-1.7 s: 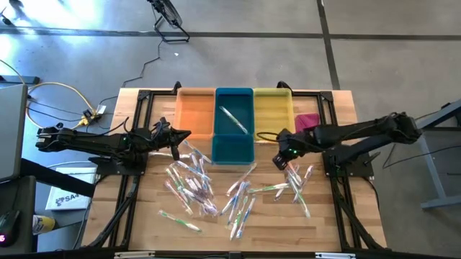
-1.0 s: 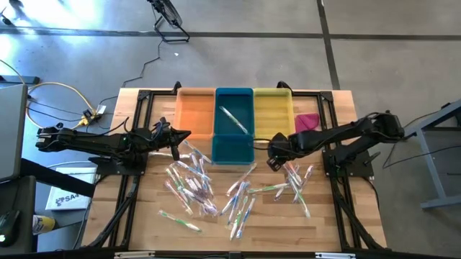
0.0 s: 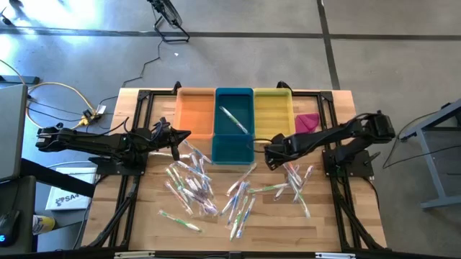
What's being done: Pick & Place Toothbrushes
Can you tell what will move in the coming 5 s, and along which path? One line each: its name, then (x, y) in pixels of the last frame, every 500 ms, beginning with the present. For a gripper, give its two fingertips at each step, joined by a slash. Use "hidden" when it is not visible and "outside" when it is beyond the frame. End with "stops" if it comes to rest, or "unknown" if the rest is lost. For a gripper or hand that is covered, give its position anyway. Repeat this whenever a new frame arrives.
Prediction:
wrapped purple toothbrush: (290, 171) (291, 169) (290, 166) (284, 156) (279, 146) (271, 129) (271, 113) (274, 106) (274, 110) (275, 114) (276, 115)
robot's right gripper: (279, 157)/(283, 154) (278, 159)/(282, 156) (279, 159)/(280, 158) (276, 154)/(277, 154) (269, 138)/(269, 137) (261, 118)/(261, 118) (265, 101)/(265, 101) (267, 93)/(268, 93) (266, 98)/(267, 98) (267, 104)/(268, 104) (267, 104)/(269, 103)

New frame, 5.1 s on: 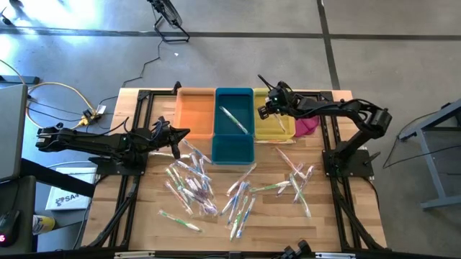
robot's right gripper: (266, 104)/(269, 103) (266, 104)/(269, 103) (265, 105)/(269, 103) (261, 105)/(263, 104) (261, 104)/(262, 104) (259, 107)/(260, 106) (257, 107)/(257, 107) (248, 115)/(249, 115) (266, 125)/(266, 125) (277, 139)/(277, 139) (287, 144)/(287, 144)

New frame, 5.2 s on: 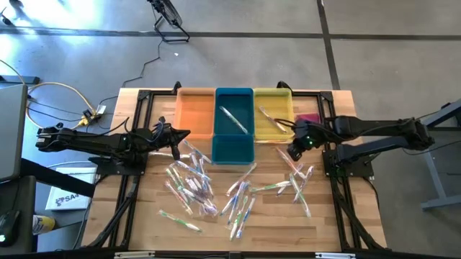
robot's right gripper: (290, 146)/(290, 146) (290, 145)/(290, 145) (287, 143)/(289, 142) (285, 152)/(290, 146) (285, 155)/(290, 150) (285, 161)/(290, 155) (285, 160)/(290, 154) (284, 160)/(289, 155) (286, 160)/(291, 156) stops

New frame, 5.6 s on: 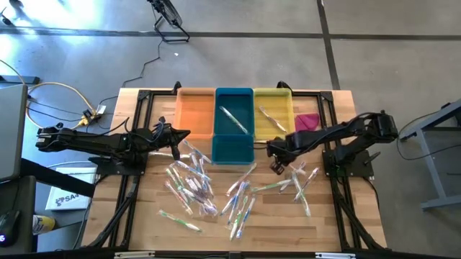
wrapped pink toothbrush: (285, 164) (283, 150) (283, 134) (263, 123) (238, 133) (231, 144) (232, 148) stops
robot's right gripper: (282, 159)/(283, 158) (272, 150)/(272, 149) (282, 130)/(282, 129) (257, 123)/(257, 122) (233, 133)/(233, 132) (226, 145)/(226, 145) (227, 147)/(227, 147) (228, 150)/(228, 149) (227, 149)/(228, 145) (228, 140)/(229, 136) (236, 142)/(236, 141)

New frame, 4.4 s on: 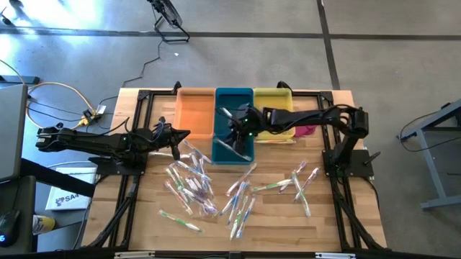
robot's right gripper: (226, 142)/(227, 138) (236, 141)/(236, 139) (242, 139)/(242, 139) (258, 141)/(258, 141) (262, 151)/(262, 151) (262, 152)/(262, 152) (262, 152)/(262, 152) (262, 151)/(262, 151) (264, 157)/(264, 156) stops

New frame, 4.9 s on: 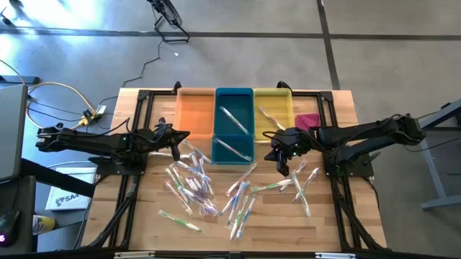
robot's right gripper: (265, 159)/(265, 159) (263, 158)/(263, 158) (267, 164)/(267, 164) (266, 169)/(266, 169) (268, 171)/(268, 168) (274, 177)/(276, 171) (276, 182)/(277, 175) (276, 185)/(277, 178) (277, 189)/(278, 183) stops

